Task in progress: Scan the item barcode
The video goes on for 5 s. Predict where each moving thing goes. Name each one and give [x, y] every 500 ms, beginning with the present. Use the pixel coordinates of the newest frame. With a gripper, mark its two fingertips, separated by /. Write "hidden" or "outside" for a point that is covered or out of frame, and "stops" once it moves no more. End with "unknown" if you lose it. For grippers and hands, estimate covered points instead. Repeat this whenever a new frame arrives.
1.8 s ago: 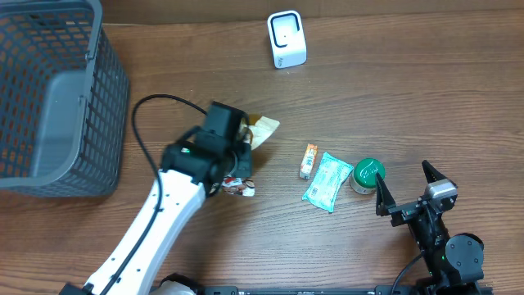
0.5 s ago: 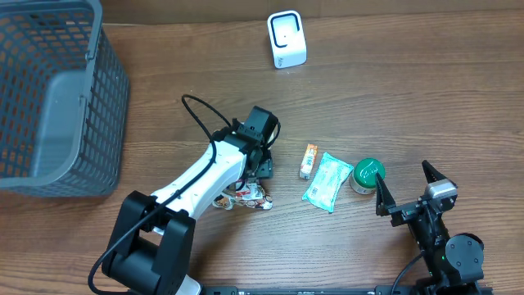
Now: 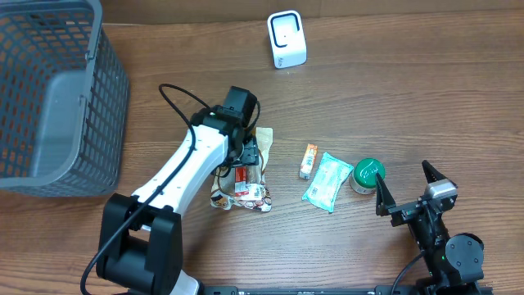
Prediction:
red stick packet: [241, 166] [241, 166] [237, 170] [234, 174] stops
robot's left gripper: [226, 160]/[253, 158] [227, 169]/[248, 168] [240, 173]/[240, 173] [239, 179]/[239, 179] [231, 177]/[241, 176] [223, 181]/[248, 179] [182, 164]/[219, 152] [162, 162]/[198, 145] stops

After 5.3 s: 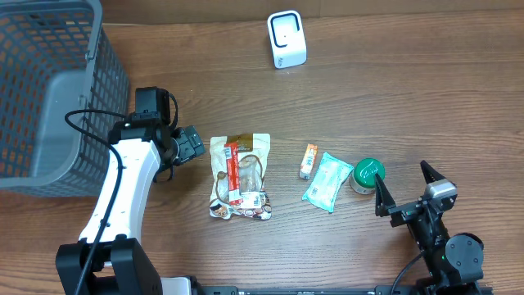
robot's right gripper: [379, 174]/[420, 163] [402, 166]/[450, 154] [370, 146]/[406, 125] [333, 149]/[350, 145] [251, 189]/[264, 183] [232, 183]/[243, 178] [228, 187]/[241, 180] [225, 187]/[238, 180] [227, 194]/[241, 187] [234, 192]/[234, 192] [233, 195]/[233, 195]

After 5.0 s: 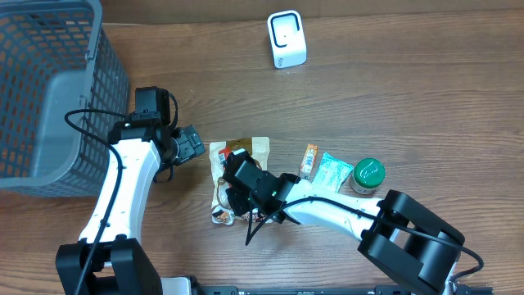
red stick packet: [232, 178] [251, 161] [263, 169] [270, 187] [275, 184] [284, 180] [286, 161] [294, 93] [303, 35] [298, 24] [294, 29]
robot's right gripper: [233, 195]/[233, 195] [250, 176]/[250, 176] [289, 198]/[289, 198] [289, 205]/[289, 205] [296, 205]/[296, 205] [305, 195]/[305, 195] [310, 188]/[310, 188] [318, 125]/[318, 125] [329, 49]/[329, 49] [310, 45]/[310, 45] [312, 47]/[312, 47]

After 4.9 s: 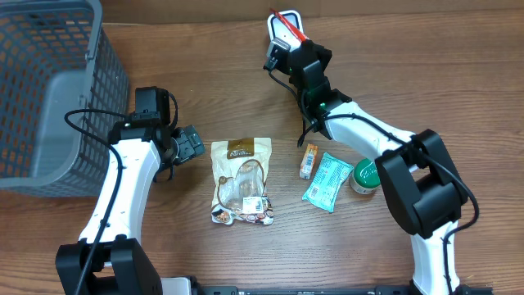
red stick packet: [291, 28] [302, 31] [308, 36] [308, 37] [308, 36] [308, 40] [325, 50] [369, 80] [414, 109] [420, 122] [417, 132]
robot's right gripper: [307, 47]/[307, 47] [322, 43]/[322, 43] [318, 56]/[318, 56] [318, 47]/[318, 47] [318, 49]/[318, 49] [316, 54]/[316, 54] [304, 49]/[304, 49] [372, 71]/[372, 71] [412, 124]/[412, 124] [406, 149]/[407, 149] [394, 146]/[419, 147]

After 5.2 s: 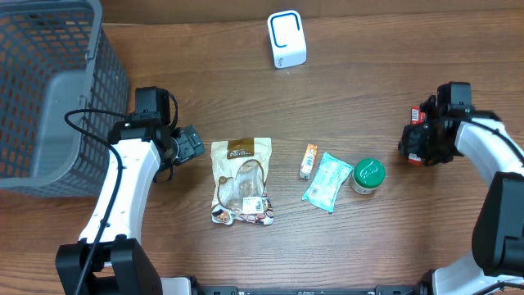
jar with green lid: [368, 175] [368, 175] [368, 175] [368, 175] [368, 175] [368, 175] [368, 175] [368, 175] [373, 165] stops
robot's right gripper: [396, 149]/[418, 153] [405, 127]/[442, 145] [386, 132]/[416, 151] [354, 153]/[391, 166] [351, 168]/[386, 180] [353, 166]/[389, 178] [352, 166]/[385, 178] [358, 167]/[385, 175] [363, 155]/[390, 159] [358, 154]/[394, 159] [355, 149]/[397, 155]

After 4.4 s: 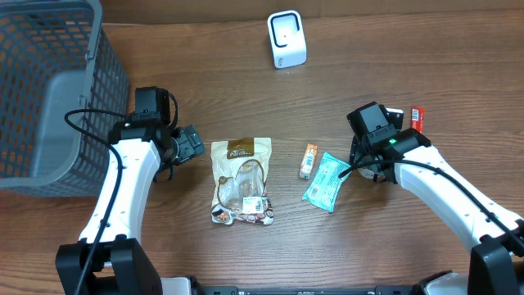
robot's right gripper: [360, 153]/[392, 158] [354, 144]/[396, 149] [359, 152]/[401, 158] [358, 148]/[394, 166] [361, 153]/[385, 171] [365, 155]/[389, 167] [361, 156]/[390, 156] [351, 153]/[389, 153] [349, 145]/[389, 147] [348, 150]/[388, 152] [350, 151]/[390, 153]

